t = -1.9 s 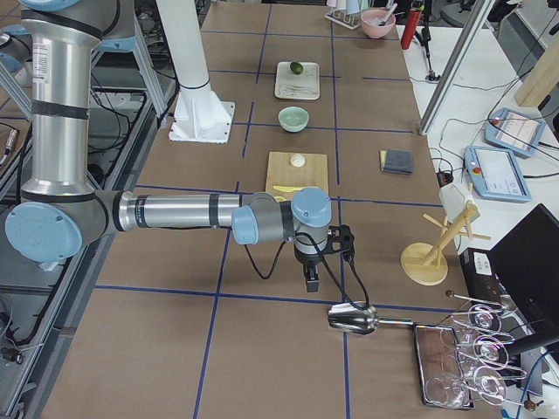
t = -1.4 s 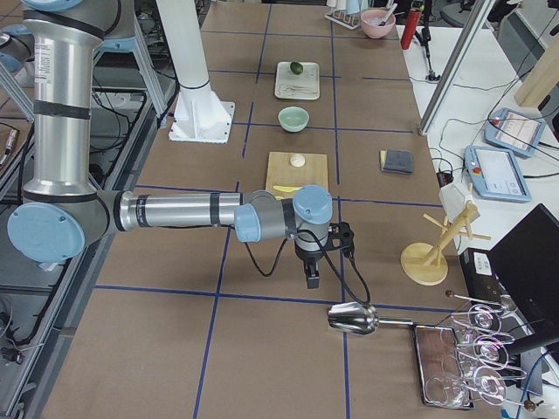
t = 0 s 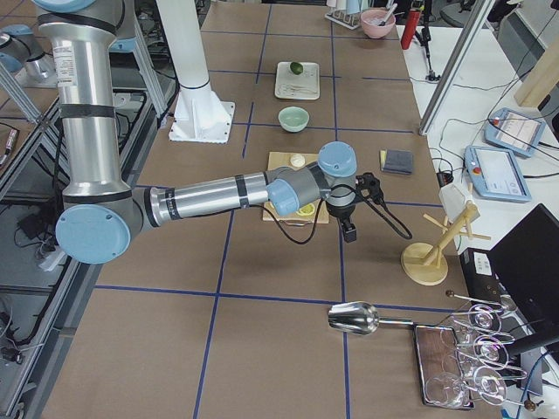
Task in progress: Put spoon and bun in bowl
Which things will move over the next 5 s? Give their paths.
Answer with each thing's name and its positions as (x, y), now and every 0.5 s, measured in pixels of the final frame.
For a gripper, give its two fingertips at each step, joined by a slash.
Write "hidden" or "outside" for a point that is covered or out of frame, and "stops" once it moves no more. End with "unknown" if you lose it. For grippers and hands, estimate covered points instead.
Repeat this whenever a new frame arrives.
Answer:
white spoon: (297, 88) (297, 88) (297, 88) (297, 88) (297, 88) (297, 88) (298, 88) (301, 88) (304, 87) (302, 94) (301, 102)
robot's left gripper: outside (334, 24)/(325, 29) (318, 61)/(313, 68) (309, 81)/(307, 88) (308, 84)/(307, 91) (308, 86)/(307, 91) (307, 87)/(305, 92) (307, 89)/(306, 91) (309, 87)/(310, 89) (313, 97)/(314, 98) (305, 109)/(306, 111)

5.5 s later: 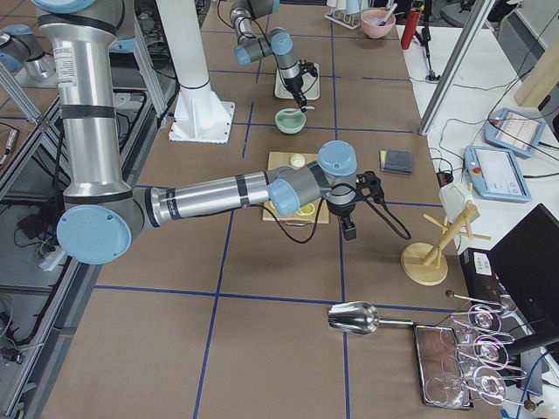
round white bun: (298, 160) hidden hidden hidden hidden (298, 160) (298, 159) (299, 154) (299, 148) (298, 134) (294, 114)
robot's left gripper: (303, 110)/(305, 111) (301, 102)/(305, 109) (321, 68)/(318, 78) (340, 17)/(334, 27) outside outside stops
robot's right gripper: (338, 210)/(348, 236) (340, 209)/(349, 235) (343, 191)/(352, 215) (334, 141)/(344, 163) (324, 123)/(331, 142) (307, 132)/(312, 148) (294, 146)/(298, 159) (292, 154)/(296, 165) (294, 158)/(295, 160) (296, 131)/(297, 132) (290, 112)/(290, 113)

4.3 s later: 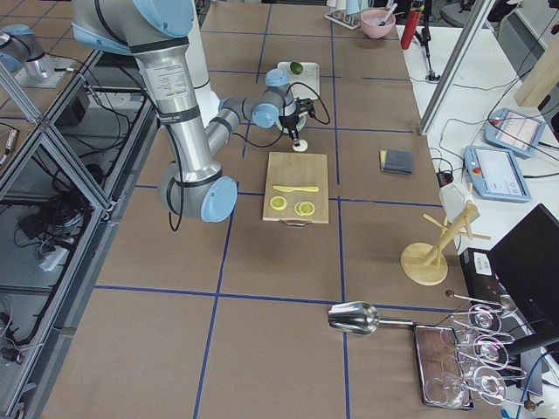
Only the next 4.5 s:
round white bun: (300, 145) (296, 115) (291, 116) (286, 120) stops
robot's right gripper: (296, 145)/(297, 146) (292, 113)/(293, 114) (288, 109)/(289, 115) (300, 98)/(304, 110) (336, 118)/(348, 132) (339, 190)/(355, 209) (311, 234)/(320, 260) (296, 246)/(300, 275) stops

